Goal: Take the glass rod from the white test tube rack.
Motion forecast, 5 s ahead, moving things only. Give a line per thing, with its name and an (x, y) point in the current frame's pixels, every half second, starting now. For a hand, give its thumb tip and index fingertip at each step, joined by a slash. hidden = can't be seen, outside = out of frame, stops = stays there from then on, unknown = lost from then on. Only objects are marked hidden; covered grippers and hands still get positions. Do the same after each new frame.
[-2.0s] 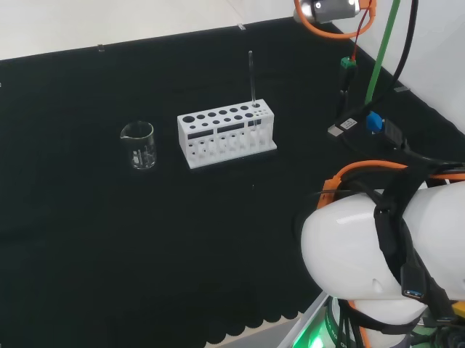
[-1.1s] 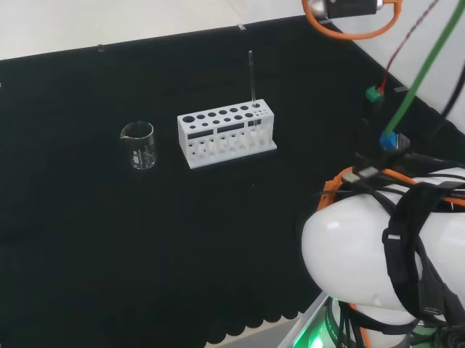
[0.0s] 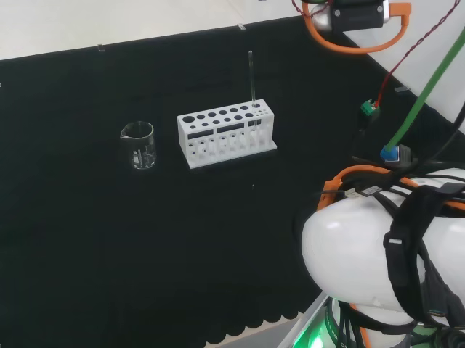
five-fingered robot hand: outside outside outside outside outside outside (259, 5)/(256, 1) (261, 11)/(258, 6) (249, 26)/(245, 22) (238, 37)/(234, 33) (235, 42)/(230, 39)

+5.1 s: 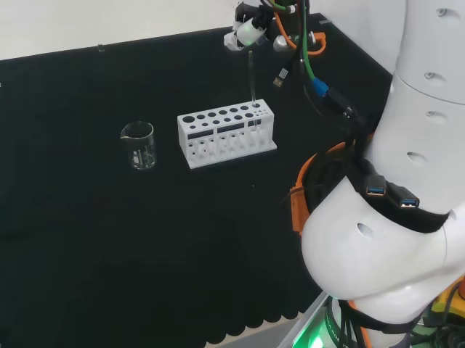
clear glass rod: (254, 94) (254, 94) (254, 94) (254, 94) (253, 93) (253, 93) (253, 90) (254, 80) (255, 66) (256, 50) (257, 43)
five-fingered robot hand: (234, 43)/(229, 40) (238, 50)/(232, 47) (240, 58)/(233, 55) (246, 64)/(240, 62) (252, 68)/(246, 66) (253, 66)/(246, 66) (255, 65)/(248, 63) (258, 55)/(252, 51) (259, 43)/(253, 38) (261, 26)/(255, 20) (262, 17)/(256, 12)

